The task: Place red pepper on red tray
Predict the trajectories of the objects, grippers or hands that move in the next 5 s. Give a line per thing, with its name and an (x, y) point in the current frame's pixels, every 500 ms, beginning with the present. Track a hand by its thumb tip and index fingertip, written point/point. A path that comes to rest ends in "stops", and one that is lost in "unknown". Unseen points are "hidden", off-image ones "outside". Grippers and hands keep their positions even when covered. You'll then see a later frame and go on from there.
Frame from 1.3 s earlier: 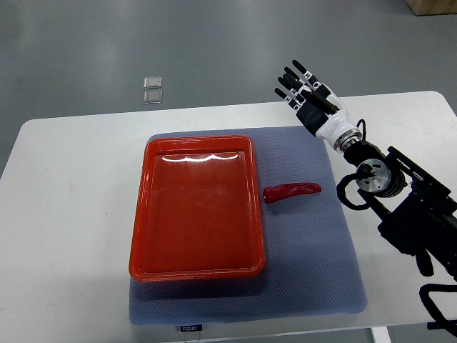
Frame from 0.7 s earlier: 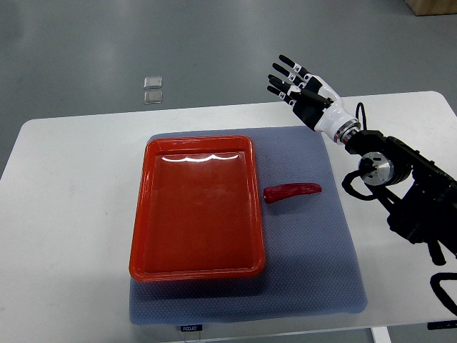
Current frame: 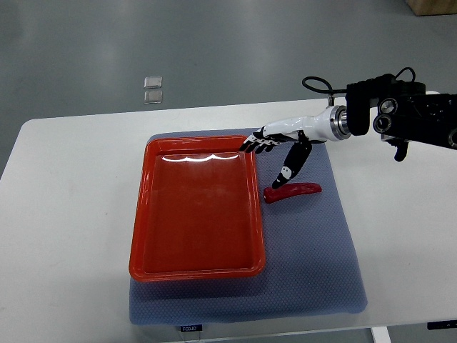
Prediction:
red pepper: (291, 191) (291, 191) (291, 191) (291, 191) (291, 191) (293, 190) (289, 173) (248, 153) (199, 176) (199, 192) (199, 201)
black and white robot hand: (274, 187)/(241, 149) (285, 199)/(254, 160) (291, 206)/(261, 168) (293, 207)/(266, 173) (293, 207)/(269, 179) (292, 203)/(274, 183) (286, 183)/(272, 169) (245, 164)/(231, 149) (196, 187)/(183, 171) (196, 200)/(177, 175) (191, 199)/(166, 160)

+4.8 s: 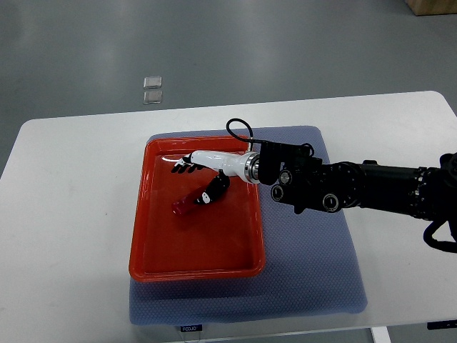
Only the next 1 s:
black and white robot hand: (196, 202)/(173, 171) (186, 139)/(179, 98) (264, 93)/(263, 60)

